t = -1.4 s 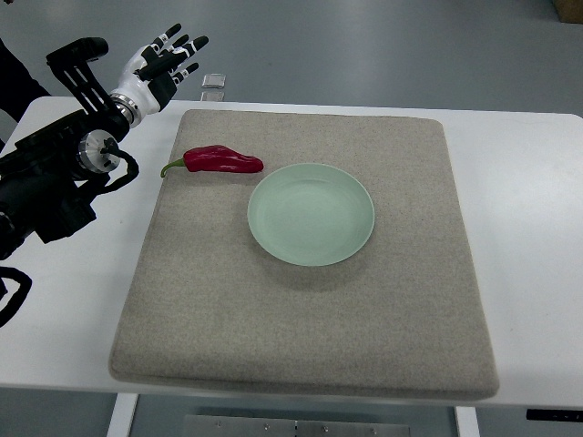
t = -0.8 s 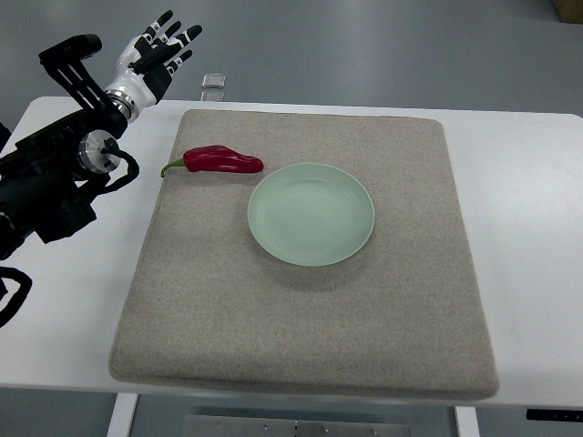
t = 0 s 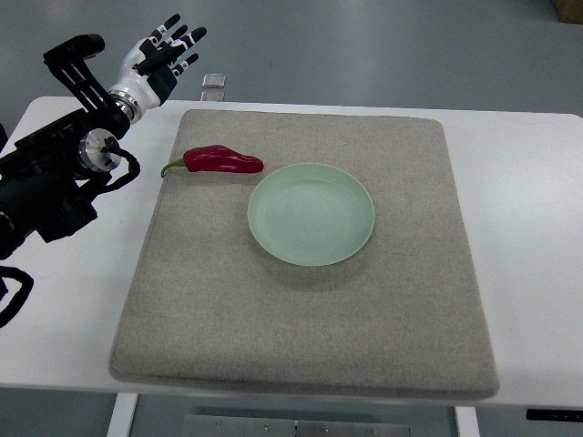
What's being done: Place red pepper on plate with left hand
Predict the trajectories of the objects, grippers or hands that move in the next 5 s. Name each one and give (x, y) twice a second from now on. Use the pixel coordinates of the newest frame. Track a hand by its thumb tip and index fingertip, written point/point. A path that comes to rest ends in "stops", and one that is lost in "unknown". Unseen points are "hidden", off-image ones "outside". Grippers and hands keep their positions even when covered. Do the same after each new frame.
red pepper: (219, 160) (219, 160) (219, 160) (219, 160) (219, 160) (219, 160) (219, 160) (217, 161) (223, 153) (273, 164) (300, 177)
left robot hand: (205, 30)/(178, 15) (231, 60)/(203, 29) (261, 133)/(258, 74) (247, 164)/(267, 107) (229, 180)/(264, 127) (222, 182)/(256, 134) (224, 175)/(248, 146) (224, 171)/(241, 154) (232, 162)/(246, 147) (278, 174)/(295, 160) (303, 190)/(327, 171)

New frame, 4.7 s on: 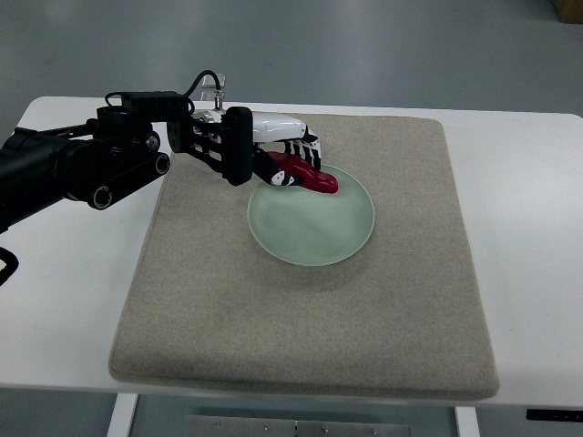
red pepper: (296, 171) (303, 180) (310, 189) (316, 197) stops
left robot hand: (300, 182)/(319, 168) (306, 195)/(333, 173) (312, 208)/(347, 177) (310, 211)/(351, 171) (273, 169)/(306, 122) (239, 114)/(247, 48) (215, 64)/(196, 19) (211, 30)/(179, 7) (225, 31)/(201, 11) (233, 42)/(208, 23) (241, 45)/(217, 25)

